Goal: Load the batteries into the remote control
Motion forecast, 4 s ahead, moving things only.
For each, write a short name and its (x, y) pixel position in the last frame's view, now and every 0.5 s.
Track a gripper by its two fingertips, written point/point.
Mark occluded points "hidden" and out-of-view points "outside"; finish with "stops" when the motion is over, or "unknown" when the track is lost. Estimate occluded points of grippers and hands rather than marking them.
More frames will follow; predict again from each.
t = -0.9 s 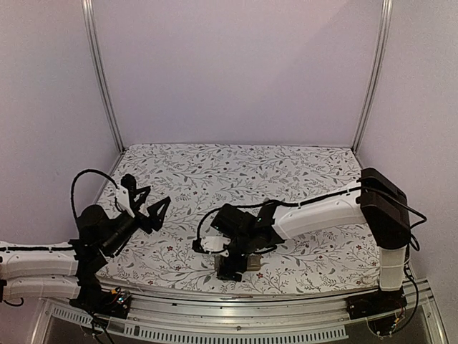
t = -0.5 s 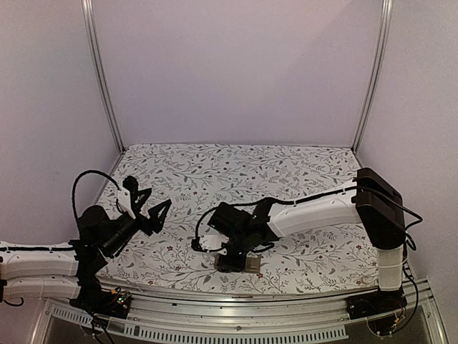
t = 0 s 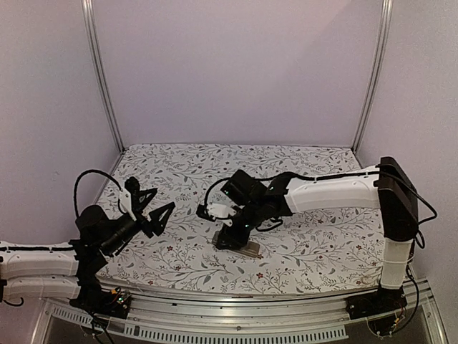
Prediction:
white remote control: (236, 244) (219, 157) (218, 158) (218, 158) (221, 163) (211, 191) (198, 220) stops
robot's left gripper: (157, 191)/(174, 205) (201, 169)/(206, 198) (221, 157)/(218, 185) (228, 159)/(227, 173) (230, 163)/(229, 177) (211, 191)/(219, 200) (189, 219)/(197, 228) (188, 200)/(206, 218) (123, 173)/(149, 172)
robot's right gripper: (219, 245)/(224, 233) (205, 148)/(212, 134) (204, 150)/(210, 136) (204, 150)/(210, 136) (204, 159)/(214, 136) (246, 132)/(271, 114) (261, 149)/(288, 134) (278, 141)/(306, 133) (355, 173)/(377, 183)

